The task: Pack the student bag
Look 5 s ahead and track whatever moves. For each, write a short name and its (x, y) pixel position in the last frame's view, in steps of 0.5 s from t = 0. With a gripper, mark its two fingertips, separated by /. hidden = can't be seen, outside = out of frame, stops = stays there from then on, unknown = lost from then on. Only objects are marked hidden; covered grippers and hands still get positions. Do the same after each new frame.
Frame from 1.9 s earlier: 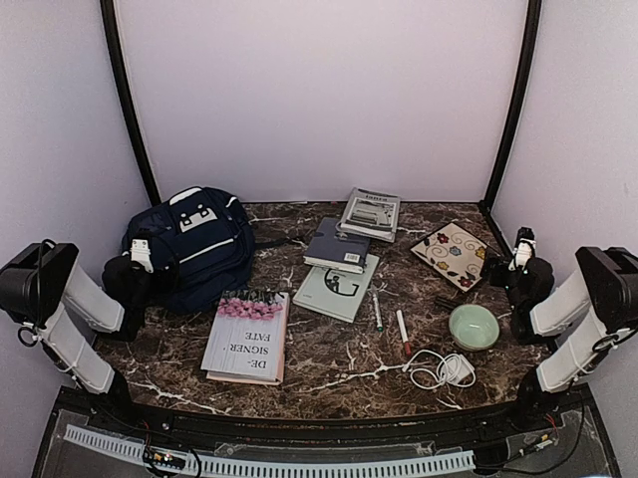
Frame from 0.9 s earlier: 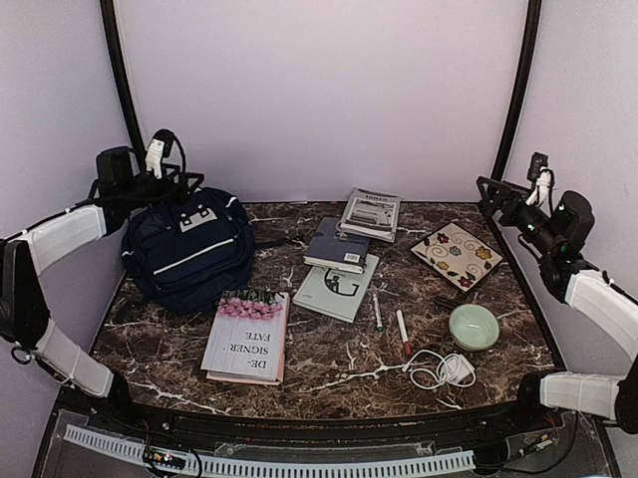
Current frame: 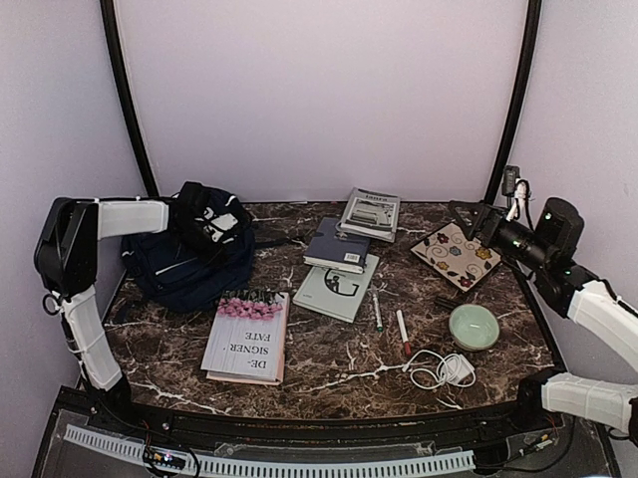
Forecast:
navy blue backpack: (188, 249) (202, 213) (262, 285) (276, 304) (276, 303) (276, 302) (276, 302) (278, 276) (313, 251) (324, 256) (315, 275)
Designer Fate book with pink flowers: (247, 337) (247, 337) (247, 337) (247, 337) (251, 342) (254, 348) (254, 348) (256, 350) (268, 352) stops
robot's left gripper: (220, 256)/(222, 259) (202, 183)/(205, 186) (281, 299)/(282, 304) (288, 321)/(288, 326) (280, 300)/(281, 306) (277, 296)/(278, 301) (278, 295)/(280, 300) (268, 270)/(269, 276) (299, 282)/(292, 335) (258, 149)/(275, 220) (293, 205)/(288, 256)
robot's right gripper: (449, 205)/(468, 207) (415, 191)/(430, 194) (381, 224)/(403, 232) (366, 282)/(380, 284) (364, 306)/(374, 302) (346, 285)/(355, 277) (345, 284)/(346, 284) (317, 191)/(317, 191) (307, 169)/(308, 168) (316, 208)/(316, 206) (316, 226)/(316, 224)

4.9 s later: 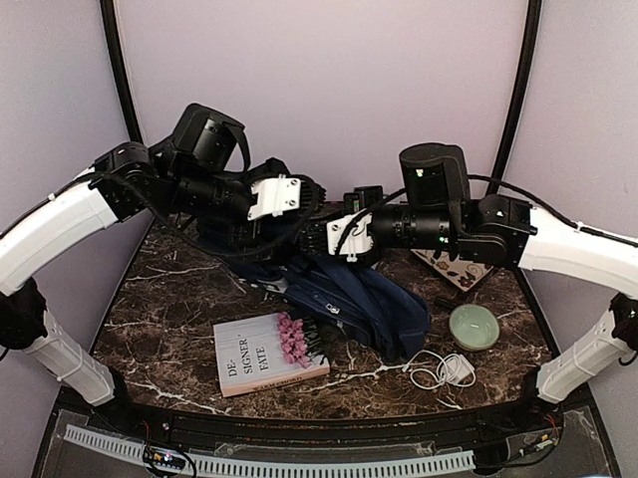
navy blue backpack: (315, 274) (314, 277) (295, 257) (277, 238) (266, 227) (266, 228) (264, 232) (267, 233) (268, 223) (271, 209) (273, 209)
robot's left gripper: (299, 191)/(295, 251) (277, 232)/(277, 237) (257, 211)/(258, 216) (220, 209)/(222, 214) (198, 167)/(203, 224) (241, 151)/(266, 178) (251, 166)/(253, 169) (224, 172)/(226, 177) (207, 147)/(230, 183) (223, 118)/(247, 153) (229, 100)/(253, 138)
robot's right gripper: (311, 226)/(311, 224) (326, 220)/(326, 218) (382, 223)/(382, 221) (396, 198)/(397, 197) (331, 120)/(332, 119) (291, 131)/(292, 129) (307, 138)/(308, 136) (370, 161)/(371, 159) (356, 142)/(357, 141) (309, 101)/(309, 99) (306, 102)/(307, 100)

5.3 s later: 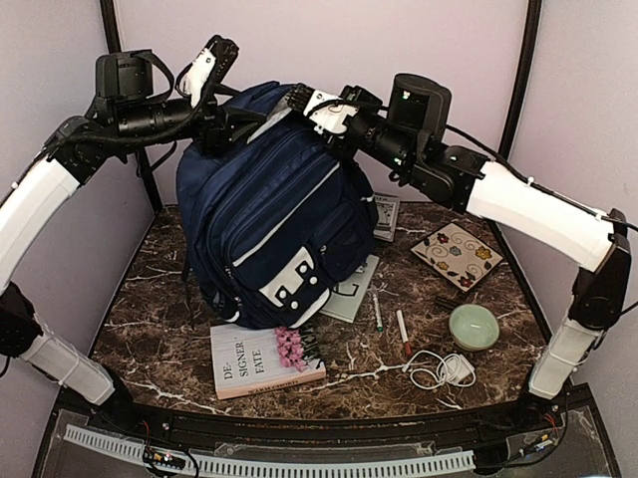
navy blue backpack: (274, 209) (273, 213) (264, 219) (259, 218) (248, 215) (214, 221) (208, 253) (249, 272) (252, 270) (255, 269) (261, 266)
Designer Fate book with pink flowers: (267, 356) (267, 356) (267, 356) (267, 356) (267, 356) (267, 356) (267, 356) (267, 356) (291, 357) (296, 357) (298, 358)
grey ianra magazine: (370, 214) (370, 214) (370, 214) (370, 214) (370, 214) (370, 214) (370, 214) (372, 213) (395, 212) (400, 211) (400, 211)
dark blue book: hidden hidden hidden hidden (338, 244) (338, 244) (338, 244) hidden (371, 224) stops
pale green book with letter G: (337, 285) (337, 285) (337, 285) (337, 285) (337, 285) (337, 285) (337, 285) (345, 284) (350, 282) stops
robot's left gripper: (250, 99)/(266, 121) (236, 112)/(240, 117) (218, 107)/(222, 112) (207, 107)/(212, 110) (204, 106)/(209, 107) (121, 142)/(125, 140) (113, 236)/(116, 233) (190, 274)/(196, 268) (184, 289)/(216, 277) (154, 273)/(189, 261) (169, 257)/(200, 254)
robot's right gripper: (308, 105)/(309, 103) (344, 133)/(345, 131) (373, 184)/(374, 183) (371, 224)/(396, 184) (400, 174)/(421, 176) (344, 226)/(372, 228) (326, 264)/(351, 263) (288, 275)/(312, 274) (280, 272)/(303, 257) (242, 312)/(264, 280) (263, 283)/(264, 281)

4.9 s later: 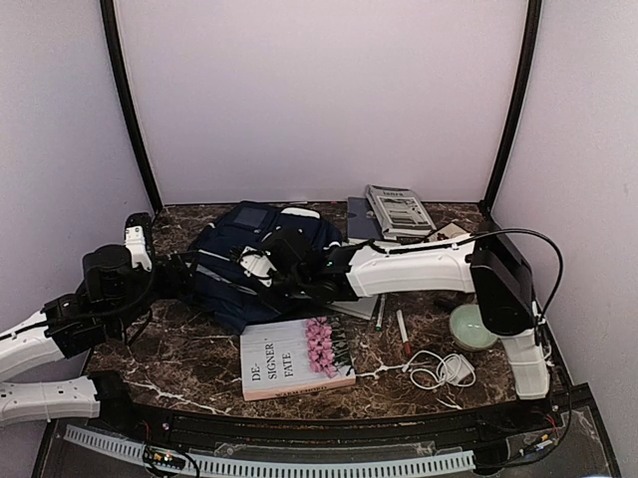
navy blue backpack: (260, 266) (267, 270) (272, 278) (270, 281) (240, 270) (220, 273) (212, 274) (212, 276) stops
Designer Fate book with pink flowers: (296, 357) (314, 365) (330, 375) (343, 382) (347, 382) (346, 382) (333, 374) (315, 366) (322, 360) (334, 360) (338, 326)
robot's left gripper: (166, 257)/(198, 254) (192, 222)/(222, 241) (232, 225)/(248, 270) (247, 248)/(253, 267) (202, 212)/(206, 216) (168, 225)/(173, 228) (171, 231)/(176, 233) (173, 233)/(177, 235) (174, 235)/(179, 238) stops
robot's right gripper: (261, 284)/(262, 283) (289, 238)/(290, 235) (303, 249)/(303, 246) (309, 246)/(309, 243) (338, 224)/(358, 217) (391, 375)/(413, 372) (370, 389)/(383, 392) (363, 369)/(368, 371) (369, 353)/(369, 353) (385, 346)/(385, 346) (376, 289)/(377, 289)

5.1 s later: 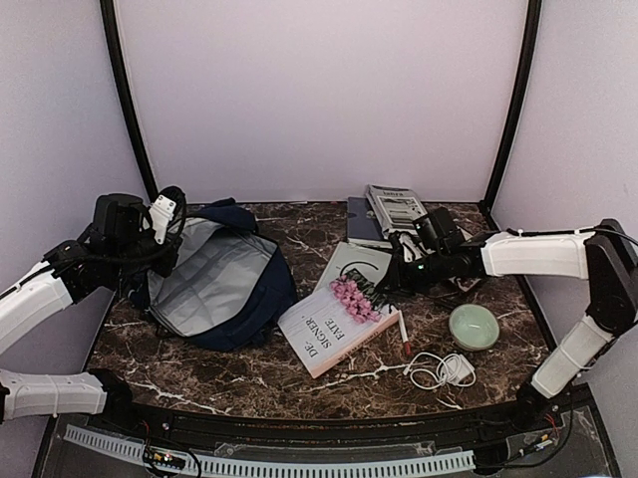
navy blue backpack: (213, 280) (213, 281) (213, 281) (213, 281) (210, 277) (212, 273) (226, 271) (236, 269) (251, 266) stops
Designer Fate book with pink flowers: (338, 323) (340, 325) (335, 327) (329, 330) (331, 317) (330, 283) (306, 239) (261, 255) (228, 240) (237, 257) (232, 255)
robot's left gripper: (177, 238)/(182, 241) (180, 241)/(185, 243) (182, 242)/(186, 244) (182, 242)/(186, 244) (182, 242)/(186, 244) (182, 238)/(187, 241) (198, 225)/(202, 227) (204, 228)/(208, 229) (213, 223)/(217, 225) stops
robot's right gripper: (378, 289)/(378, 289) (378, 294)/(406, 299) (365, 303)/(383, 309) (358, 318)/(372, 324) (360, 318)/(366, 321) (392, 270)/(398, 275) (339, 250)/(347, 257) (296, 260)/(304, 269) (238, 233)/(254, 250) (261, 251)/(283, 267) (253, 268)/(264, 277)

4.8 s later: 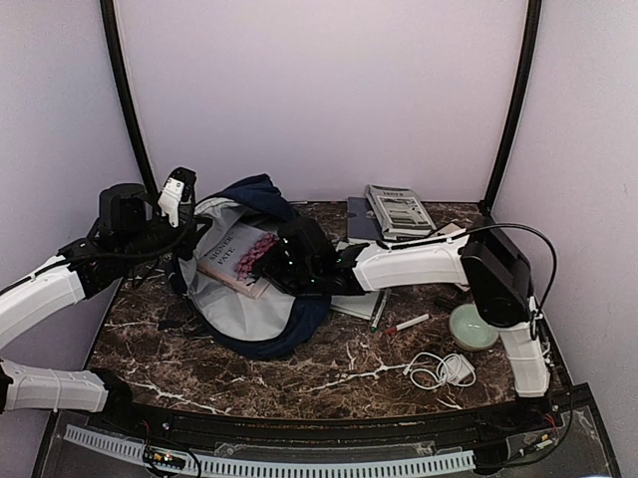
Designer Fate book with pink flowers: (236, 258) (223, 251) (221, 262) stops
grey ianra magazine: (400, 211) (400, 211) (400, 211) (400, 211) (400, 211) (400, 211) (399, 211) (397, 207) (405, 191) (384, 187) (345, 272)
robot's right gripper: (254, 265)/(266, 274) (226, 258)/(234, 268) (234, 267)/(247, 277) (373, 197)/(389, 218) (398, 207)/(407, 229) (401, 214)/(408, 238) (399, 217)/(404, 240) (398, 216)/(399, 228) (408, 197)/(410, 205) (398, 189)/(403, 196) (374, 262)/(378, 265)

